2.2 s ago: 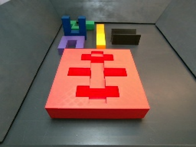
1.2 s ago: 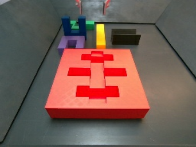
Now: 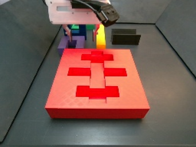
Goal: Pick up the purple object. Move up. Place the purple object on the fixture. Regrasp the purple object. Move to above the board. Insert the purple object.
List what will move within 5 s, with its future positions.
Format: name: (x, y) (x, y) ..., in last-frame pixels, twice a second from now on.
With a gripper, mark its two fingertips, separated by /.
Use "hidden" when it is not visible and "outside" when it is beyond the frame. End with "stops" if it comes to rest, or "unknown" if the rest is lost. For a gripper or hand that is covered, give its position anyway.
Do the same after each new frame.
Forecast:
purple U-shaped block: (71, 44) (71, 44) (71, 44) (71, 44) (69, 44) (70, 44) (69, 43) (68, 39) (67, 32) (70, 29) (82, 19)
gripper: (93, 40)/(72, 40) (91, 44)/(70, 44) (89, 49)/(69, 48) (88, 50)/(68, 49) (82, 50)/(73, 50) (82, 50)/(73, 49) (84, 48)/(75, 48) (82, 46)/(73, 46) (81, 37)/(71, 37) (81, 37)/(71, 37) (96, 22)/(85, 23)

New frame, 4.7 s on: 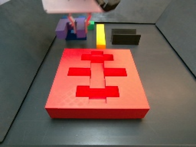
purple U-shaped block: (71, 28) (89, 14) (98, 9) (103, 2) (111, 1) (117, 1) (122, 5) (124, 12) (125, 19) (126, 25) (126, 29)
gripper: (85, 32)/(75, 32) (104, 15)/(93, 17) (114, 9)/(103, 11) (120, 2)/(108, 3) outside (133, 1)/(122, 1) (137, 3)/(127, 3) (138, 8)/(128, 8) (139, 15)/(129, 15) (141, 22)/(131, 22) (139, 27)/(130, 26)

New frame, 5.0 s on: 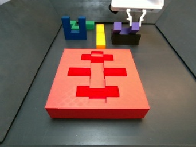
gripper: (139, 27)/(130, 26) (143, 27)/(126, 26) (151, 18)/(130, 19) (154, 16)/(133, 15) (152, 14)/(131, 11) (152, 14)/(130, 11) (147, 17)/(125, 13) (156, 17)/(134, 18) (150, 20)/(129, 20) (145, 26)/(125, 23) (146, 29)/(127, 27)

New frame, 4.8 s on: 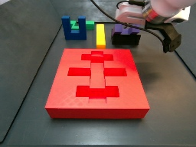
purple U-shaped block: (126, 31) (126, 31) (126, 31) (126, 31) (126, 31) (127, 30) (127, 30) (127, 25) (132, 0) hidden hidden
gripper: (145, 29)/(125, 26) (147, 31)/(128, 29) (145, 33)/(126, 31) (144, 31)/(125, 29) (139, 31)/(131, 30) (139, 31)/(131, 30) (139, 30)/(130, 30) (141, 26)/(132, 25) outside outside outside

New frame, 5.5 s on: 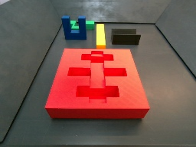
purple U-shaped block: hidden hidden (93, 3) (109, 23) (119, 50) (114, 68) (103, 76) (99, 77) (99, 76) (98, 76) (97, 78)
gripper: outside outside outside (142, 13)/(117, 14) (151, 42)/(128, 43) (141, 65)/(121, 65) (130, 73)/(111, 73) (124, 75)/(106, 74) (124, 73)/(106, 72) (124, 73)/(106, 73) (123, 76)/(105, 75)

